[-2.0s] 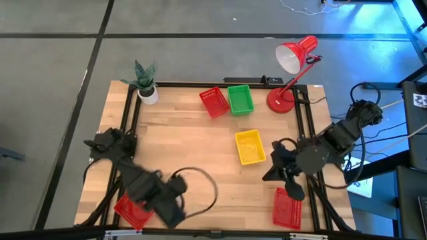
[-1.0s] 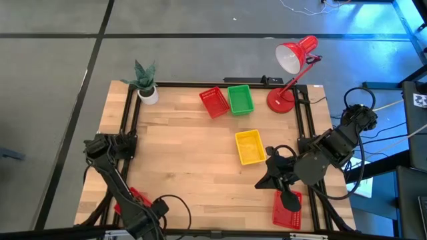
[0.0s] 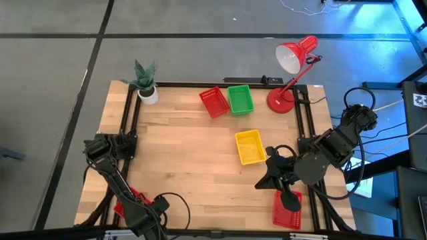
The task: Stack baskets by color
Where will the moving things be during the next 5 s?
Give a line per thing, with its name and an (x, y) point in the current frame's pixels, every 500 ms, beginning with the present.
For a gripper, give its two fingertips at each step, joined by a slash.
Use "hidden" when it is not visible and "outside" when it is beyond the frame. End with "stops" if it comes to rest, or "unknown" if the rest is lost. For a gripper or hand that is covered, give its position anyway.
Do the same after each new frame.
red plastic basket: (135, 208) (135, 207) (163, 168) (190, 128) (207, 108) (214, 103) (214, 102) (211, 101) (209, 100) (208, 99) (205, 98)
red plastic basket: (214, 102) (214, 102) (214, 102) (214, 102) (214, 102) (214, 102) (214, 102) (212, 102) (210, 101) (208, 100) (206, 99)
robot's left gripper: (151, 216)/(153, 218) (154, 215)/(155, 217) (167, 194)/(167, 194) (200, 142)/(200, 142) (216, 102)/(216, 102) (224, 104)/(224, 104) (220, 106)/(220, 106) (218, 107)/(218, 108) (215, 106)/(216, 109) (212, 105)/(212, 105) (209, 104)/(209, 104)
robot's right gripper: (256, 188)/(256, 188) (256, 188)/(256, 188) (254, 179)/(254, 179) (269, 153)/(269, 152) (275, 137)/(275, 137) (275, 130)/(275, 130) stops

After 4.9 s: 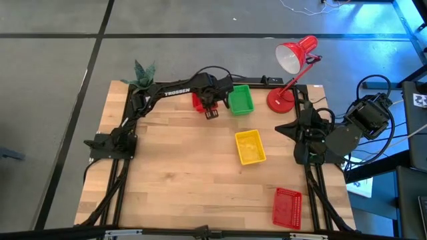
red plastic basket: (287, 208) (287, 208) (287, 208) (287, 208) (287, 208) (287, 208) (287, 208) (287, 208) (286, 207) (278, 203) (258, 178)
robot's left gripper: (209, 104)/(209, 104) (210, 104)/(211, 106) (208, 105)/(209, 108) (208, 110)/(209, 113) (201, 127)/(201, 131) (196, 136)/(196, 140) (195, 134)/(196, 138) (196, 130)/(196, 135) (196, 128)/(197, 132) (195, 128)/(196, 132) (188, 129)/(188, 134)
robot's right gripper: (275, 129)/(275, 129) (275, 129)/(275, 129) (276, 139)/(276, 139) (282, 176)/(282, 176) (278, 191)/(278, 186) (284, 194)/(285, 187) (287, 193)/(287, 187) (286, 193)/(286, 187) (281, 193)/(282, 189) (274, 192)/(274, 192) (256, 162)/(256, 162)

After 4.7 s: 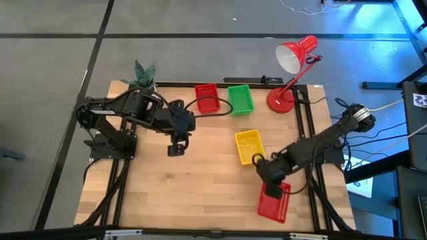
red plastic basket: (274, 201) (244, 158) (225, 130) (223, 120) (222, 117) (222, 117) (221, 118) (221, 118) (221, 118) (222, 121) (223, 122)
robot's left gripper: (192, 129)/(192, 134) (186, 130)/(186, 134) (203, 125)/(203, 129) (212, 118)/(212, 122) (214, 111)/(215, 115) (214, 113)/(215, 117) (214, 112)/(215, 116) (211, 111)/(211, 114) (209, 111)/(209, 111) (204, 112)/(204, 113) (204, 107)/(204, 107)
robot's right gripper: (269, 183)/(269, 183) (246, 141)/(246, 141) (232, 113)/(232, 113) (233, 104)/(233, 104) (233, 102)/(233, 102) (233, 102)/(233, 102) (231, 104)/(231, 104) (231, 104)/(231, 104) (228, 107)/(229, 105) (224, 119)/(228, 112) (237, 123)/(241, 116)

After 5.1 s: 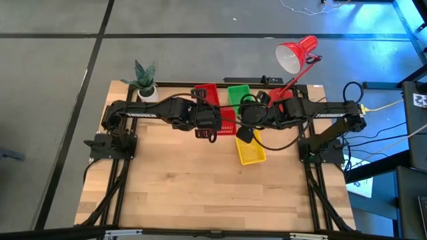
red plastic basket: (223, 121) (223, 126) (220, 118) (210, 94) (209, 76) (212, 76) (208, 82) (205, 86) (204, 89) stops
robot's left gripper: (204, 107)/(204, 107) (207, 113)/(207, 113) (204, 106)/(204, 106) (192, 92)/(192, 92) (192, 73)/(192, 73) (205, 83)/(205, 83) (196, 87)/(196, 87) (185, 95)/(185, 95) (197, 96)/(197, 96) stops
robot's right gripper: (239, 122)/(242, 114) (245, 118)/(248, 111) (247, 129)/(250, 122) (258, 137)/(261, 130) (259, 129)/(263, 122) (260, 124)/(264, 117) (265, 119)/(268, 111) (269, 117)/(272, 109) stops

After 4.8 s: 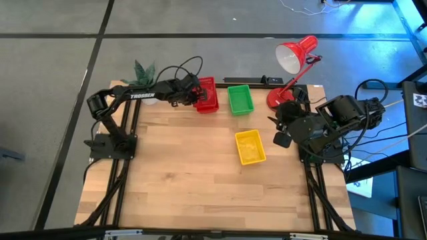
robot's left gripper: (197, 99)/(197, 99) (197, 99)/(197, 99) (197, 100)/(198, 99) (200, 103)/(200, 103) (203, 111)/(203, 111) (181, 108)/(181, 108) (158, 105)/(158, 105) (149, 110)/(149, 110) (145, 114)/(145, 114) (156, 121)/(156, 121) (166, 128)/(166, 128)
robot's right gripper: (269, 118)/(272, 109) (269, 118)/(272, 109) (269, 118)/(272, 109) (269, 120)/(272, 111) (271, 114)/(272, 112) (290, 109)/(290, 109) (288, 122)/(288, 122) (295, 123)/(295, 123) (294, 127)/(294, 127) (287, 135)/(287, 135) (278, 145)/(278, 145)

